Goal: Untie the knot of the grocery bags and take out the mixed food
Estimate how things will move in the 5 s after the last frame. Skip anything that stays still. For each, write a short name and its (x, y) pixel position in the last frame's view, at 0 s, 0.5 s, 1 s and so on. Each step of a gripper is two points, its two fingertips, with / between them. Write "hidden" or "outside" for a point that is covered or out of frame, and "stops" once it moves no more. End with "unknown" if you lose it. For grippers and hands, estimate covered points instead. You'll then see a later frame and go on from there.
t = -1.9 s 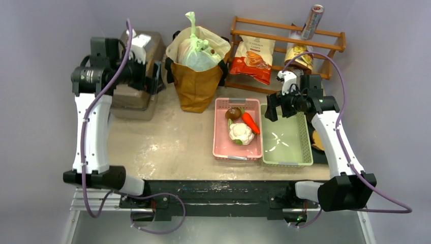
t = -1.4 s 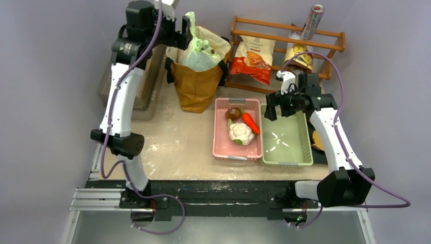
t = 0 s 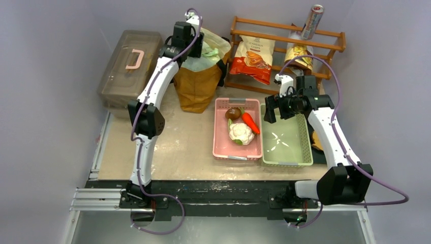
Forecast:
light green plastic grocery bag: (200, 55) (198, 55) (198, 50) (194, 49) (177, 93) (161, 136) (160, 144) (182, 140) (180, 140) stops
robot's left gripper: (192, 48)/(200, 50) (194, 46)/(194, 46) (194, 39)/(194, 39) (188, 13)/(188, 13) outside (145, 107)/(145, 107) (166, 124)/(166, 124) (180, 130)/(180, 130) (168, 126)/(171, 137) (164, 126)/(165, 131) (164, 129)/(164, 130)
robot's right gripper: (265, 118)/(281, 113) (265, 119)/(281, 114) (265, 119)/(281, 114) (265, 119)/(281, 114) (264, 118)/(280, 113) (265, 114)/(280, 105) (259, 115)/(272, 104) (245, 117)/(254, 104) (215, 127)/(217, 114) (185, 138)/(186, 124) (185, 130)/(185, 129)

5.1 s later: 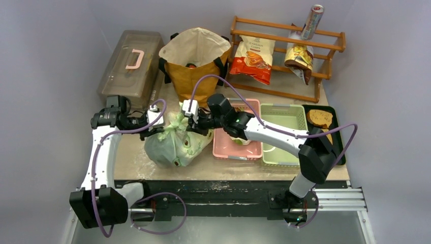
robot's left gripper: (164, 130)/(164, 130) (151, 127)/(151, 127) (164, 133)/(164, 133) (164, 133)/(164, 133) (160, 130)/(160, 132) (181, 125)/(182, 137) (176, 123)/(176, 126) (157, 118)/(158, 120) (161, 116)/(165, 129) (167, 116)/(169, 128) (164, 118)/(164, 118)
robot's right gripper: (186, 130)/(186, 130) (206, 133)/(206, 133) (186, 119)/(189, 109) (184, 131)/(184, 130) (201, 123)/(201, 123) (199, 124)/(199, 124) (200, 125)/(200, 125) (205, 128)/(205, 128) (198, 127)/(202, 115) (181, 126)/(184, 116) (184, 119)/(184, 119)

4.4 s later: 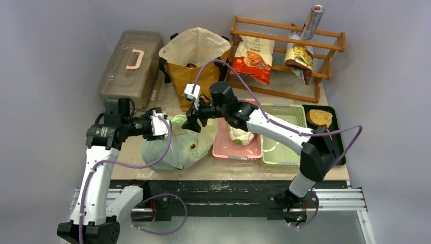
light green plastic grocery bag: (179, 143) (178, 139) (178, 138) (180, 141) (181, 142) (181, 142) (181, 143) (181, 140) (181, 137) (177, 135) (178, 133)
robot's left gripper: (168, 118)/(169, 130) (165, 119)/(166, 120) (148, 97)/(148, 97) (158, 129)/(158, 129) (164, 135)/(164, 135) (163, 135)/(163, 135) (162, 135)/(162, 135) (151, 128)/(151, 128) (159, 140)/(160, 156) (157, 100)/(168, 114) (160, 105)/(160, 105)
robot's right gripper: (182, 126)/(185, 115) (184, 119)/(184, 119) (192, 100)/(192, 100) (202, 125)/(205, 119) (176, 117)/(182, 102) (186, 125)/(190, 108) (198, 123)/(201, 116) (192, 96)/(192, 96) (187, 101)/(187, 101) stops

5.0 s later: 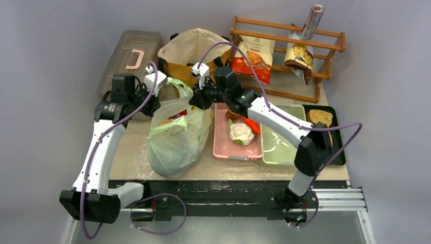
robot's left gripper: (160, 105)/(160, 105) (153, 104)/(153, 104) (155, 104)/(155, 104) (155, 102)/(155, 102) (154, 101)/(154, 101) (154, 100)/(154, 100) (154, 98)/(154, 98) (150, 97)/(150, 97) (148, 91)/(148, 91) (153, 88)/(153, 88) (155, 94)/(155, 94)
robot's right gripper: (190, 102)/(190, 101) (210, 104)/(216, 97) (198, 118)/(201, 100) (185, 132)/(184, 116) (194, 133)/(194, 133) (198, 136)/(198, 123) (183, 135)/(184, 119) (193, 138)/(193, 138) (213, 157)/(213, 157) (202, 133)/(203, 114) (193, 116)/(200, 98)

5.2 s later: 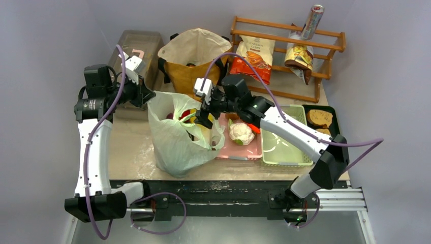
light green plastic grocery bag: (184, 134) (177, 128) (183, 129) (186, 130) (188, 132) (189, 135) (189, 135) (187, 136) stops
golden orange pastry: hidden hidden hidden hidden (174, 131) (178, 138) (177, 138) (173, 140) stops
robot's left gripper: (155, 94)/(155, 94) (147, 91)/(147, 91) (145, 89)/(149, 95) (169, 100)/(175, 113) (176, 137)/(176, 137) (177, 173)/(177, 173) (179, 158)/(177, 171) (171, 114)/(179, 127) (172, 126)/(172, 126) (172, 122)/(172, 122) (172, 122)/(172, 122)
robot's right gripper: (194, 120)/(200, 101) (188, 87)/(188, 87) (196, 82)/(196, 82) (196, 91)/(196, 91) (200, 91)/(200, 91) (205, 93)/(205, 93) (205, 93)/(216, 85) (204, 111)/(207, 107) (189, 141)/(193, 129) (178, 138)/(182, 125) (172, 139)/(178, 123)

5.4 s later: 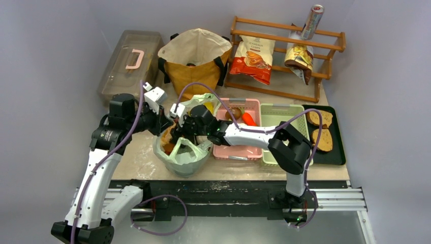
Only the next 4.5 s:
golden orange pastry: (170, 140) (173, 133) (185, 124) (197, 110) (247, 85) (303, 81) (322, 107) (322, 112) (319, 112) (319, 116)
robot's right gripper: (170, 141)/(176, 130) (178, 132)/(178, 132) (187, 123)/(187, 123) (203, 113)/(203, 113) (247, 81)/(247, 81) (311, 82)/(311, 82) (333, 111)/(334, 111) (332, 112)/(332, 112) (323, 114)/(325, 114) (315, 118)/(334, 123)

